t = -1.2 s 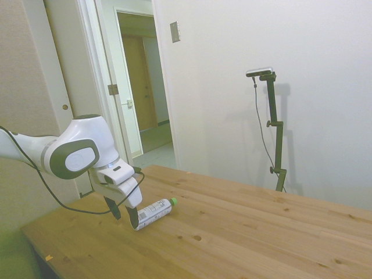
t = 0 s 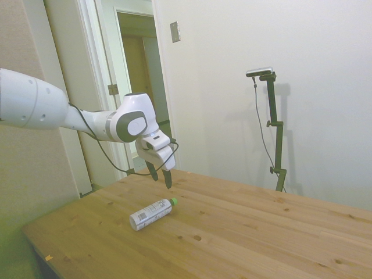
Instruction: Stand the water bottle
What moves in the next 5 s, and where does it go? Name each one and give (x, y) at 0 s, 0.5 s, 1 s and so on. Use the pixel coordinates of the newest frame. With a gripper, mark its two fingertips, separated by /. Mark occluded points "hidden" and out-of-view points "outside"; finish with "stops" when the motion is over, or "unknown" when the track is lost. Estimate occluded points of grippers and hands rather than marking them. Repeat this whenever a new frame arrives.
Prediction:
white water bottle with green cap: (153, 214) (153, 214) (153, 214) (153, 214) (153, 214) (153, 214) (156, 210) (163, 197) (179, 179) (200, 174) (219, 176)
gripper: (169, 186)/(157, 179) (181, 195)/(169, 189) (181, 201)/(169, 196) (180, 206)/(169, 200) (180, 209)/(168, 203) (177, 208)/(169, 204) (176, 207)/(172, 205) (182, 181)/(179, 180) (191, 158)/(189, 157) (211, 151)/(209, 149) (227, 153)/(225, 152)

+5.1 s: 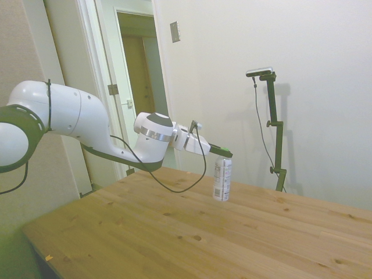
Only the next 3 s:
white water bottle with green cap: (223, 176) (227, 179) (231, 183) (233, 185) stops
gripper: (229, 155)/(228, 154) (235, 158)/(234, 156) (238, 163)/(237, 161) (239, 164)/(237, 162) (238, 166)/(236, 162) (232, 159)/(228, 153) (205, 163)/(201, 156)

